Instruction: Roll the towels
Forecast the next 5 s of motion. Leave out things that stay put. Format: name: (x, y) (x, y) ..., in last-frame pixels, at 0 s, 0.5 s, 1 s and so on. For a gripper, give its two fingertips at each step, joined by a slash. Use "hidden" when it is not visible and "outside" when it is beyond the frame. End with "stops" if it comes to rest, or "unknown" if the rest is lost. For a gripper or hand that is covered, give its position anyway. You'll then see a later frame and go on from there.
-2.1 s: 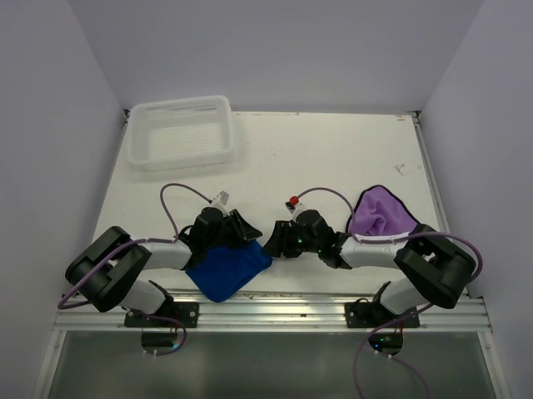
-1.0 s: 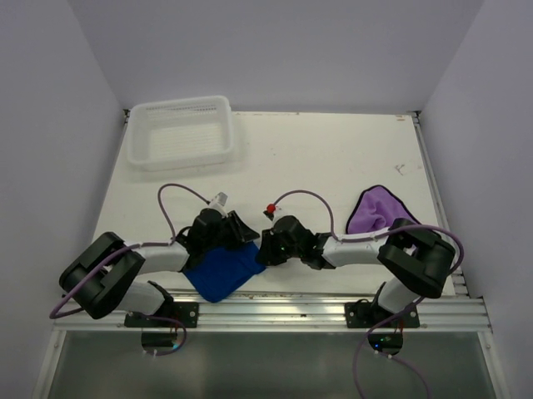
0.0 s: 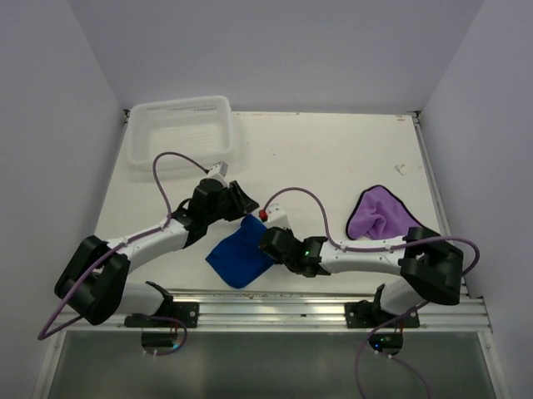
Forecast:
blue towel: (242, 252) (242, 253) (243, 255) (244, 257) (244, 258) (244, 259) (242, 260) stops
robot's left gripper: (250, 207)/(257, 204) (252, 209)/(259, 206) (255, 217)/(262, 215) (254, 230)/(261, 228) (252, 233)/(258, 230) (250, 233)/(257, 231) (248, 234)/(254, 232) (247, 235)/(253, 234) (244, 237)/(250, 235) (242, 234)/(250, 232) (236, 213)/(245, 210)
robot's right gripper: (275, 247)/(278, 245) (271, 250)/(273, 248) (268, 252)/(270, 250) (269, 254)/(271, 253) (265, 257)/(273, 251) (272, 263)/(284, 256) (269, 247)/(283, 243) (263, 252)/(275, 250) (260, 256)/(268, 253) (259, 258)/(261, 257) (266, 253)/(268, 252)

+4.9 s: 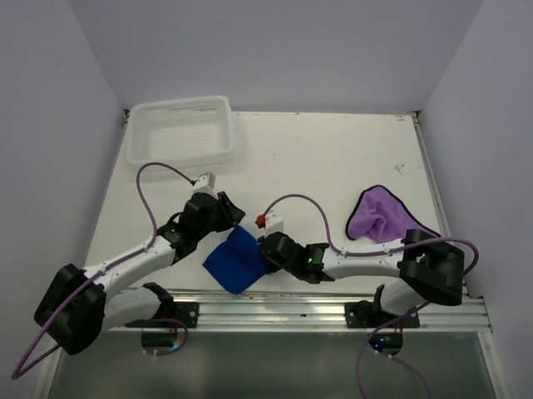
robot's left gripper: (235, 216)/(244, 213) (238, 215)/(247, 213) (244, 213)/(253, 211) (246, 227)/(254, 224) (243, 232)/(251, 230) (243, 232)/(251, 229) (242, 232)/(249, 230) (241, 232)/(249, 230) (232, 228)/(242, 225) (224, 236)/(228, 235) (226, 251)/(226, 251)
robot's right gripper: (263, 256)/(265, 255) (267, 249)/(269, 247) (261, 253)/(263, 252) (252, 263)/(254, 261) (249, 267)/(254, 263) (251, 270)/(263, 260) (252, 259)/(272, 249) (244, 265)/(262, 255) (251, 261)/(258, 257) (249, 259)/(256, 256) (250, 257)/(257, 254)

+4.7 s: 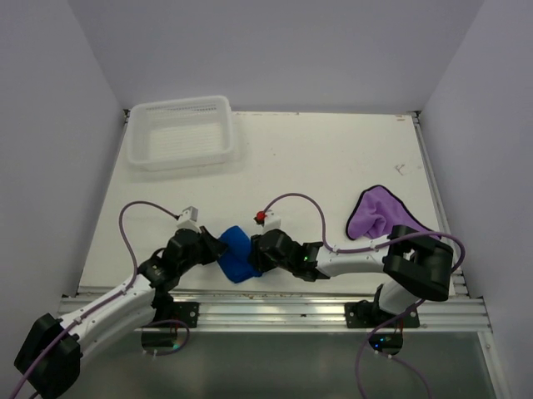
robot's left gripper: (226, 245)/(226, 245) (226, 254)/(226, 254) (227, 253)/(227, 253) (227, 253)/(227, 253) (225, 244)/(229, 242) (231, 232)/(236, 230) (235, 231)/(240, 229) (232, 234)/(237, 232) (228, 239)/(232, 237) (222, 245)/(226, 243) (216, 250)/(221, 248)
robot's right gripper: (249, 258)/(256, 256) (250, 256)/(256, 254) (251, 254)/(258, 252) (248, 257)/(255, 254) (248, 256)/(255, 253) (248, 253)/(256, 250) (246, 255)/(261, 249) (246, 259)/(264, 250) (253, 247)/(270, 241) (242, 257)/(258, 252) (234, 266)/(251, 259)

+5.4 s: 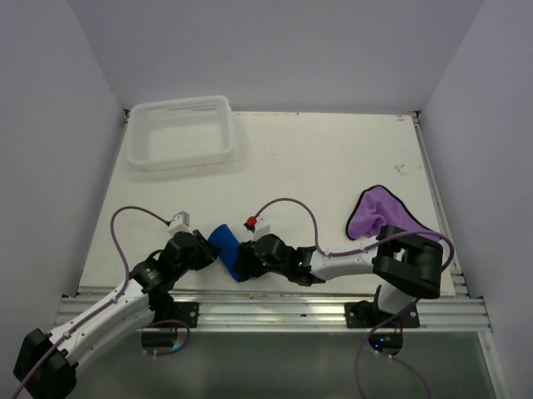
blue towel: (231, 252) (231, 243) (228, 241) (227, 240) (227, 241) (227, 242) (227, 241) (222, 239) (217, 223) (213, 197) (204, 174)
robot's left gripper: (214, 252)/(219, 250) (205, 244)/(220, 237) (207, 246)/(229, 235) (217, 240)/(236, 228) (217, 245)/(238, 233) (220, 244)/(235, 237) (221, 243)/(232, 238) (214, 240)/(224, 237) (213, 216)/(224, 212) (203, 193)/(214, 188) (183, 141)/(192, 133)
robot's right gripper: (234, 268)/(246, 262) (234, 258)/(244, 254) (233, 257)/(241, 253) (230, 258)/(238, 254) (229, 259)/(238, 255) (228, 261)/(239, 255) (229, 262)/(249, 253) (246, 256)/(267, 248) (261, 255)/(283, 248) (271, 247)/(290, 242) (273, 246)/(292, 242)

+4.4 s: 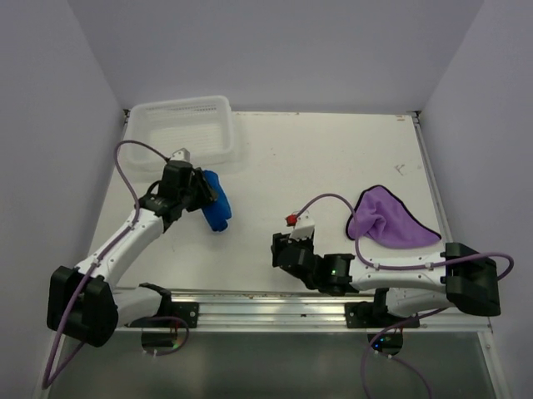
blue towel: (214, 200) (205, 177) (196, 154) (187, 131) (192, 131) (198, 131) (202, 129) stops
robot's left gripper: (206, 199)/(217, 194) (185, 146)/(195, 138) (178, 120)/(186, 113) (182, 134)/(189, 126) (189, 141)/(195, 132) (193, 138)/(198, 129) (198, 134)/(206, 121) (199, 133)/(209, 116) (197, 134)/(209, 116) (192, 139)/(205, 121) (179, 122)/(195, 106)
robot's right gripper: (272, 246)/(290, 242) (272, 247)/(291, 242) (276, 244)/(296, 240) (275, 248)/(294, 244) (276, 246)/(295, 242) (271, 242)/(290, 238) (265, 237)/(284, 233) (263, 236)/(281, 233) (263, 235)/(281, 232) (268, 236)/(287, 233) (268, 229)/(288, 225)

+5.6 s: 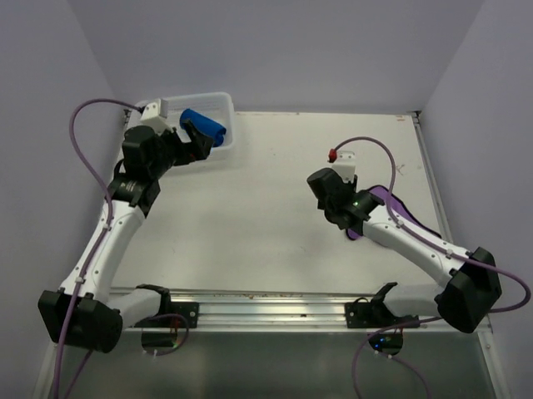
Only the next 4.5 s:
purple and black towel: (388, 221) (388, 221) (380, 223) (359, 227) (281, 235) stops
robot's left gripper: (187, 144)/(213, 139) (204, 175)/(228, 173) (205, 175)/(229, 174) (205, 175)/(229, 173) (185, 165)/(212, 162) (208, 183)/(231, 181) (224, 214)/(242, 208) (237, 228)/(257, 223) (238, 225)/(257, 216) (243, 223)/(254, 216)
robot's right gripper: (328, 196)/(342, 197) (344, 227)/(356, 227) (346, 228)/(350, 229) (321, 213)/(321, 213) (264, 223)/(264, 223) (314, 252)/(314, 252) (308, 255)/(308, 255) (304, 254)/(304, 254) (304, 257)/(304, 257) (304, 259)/(304, 259)

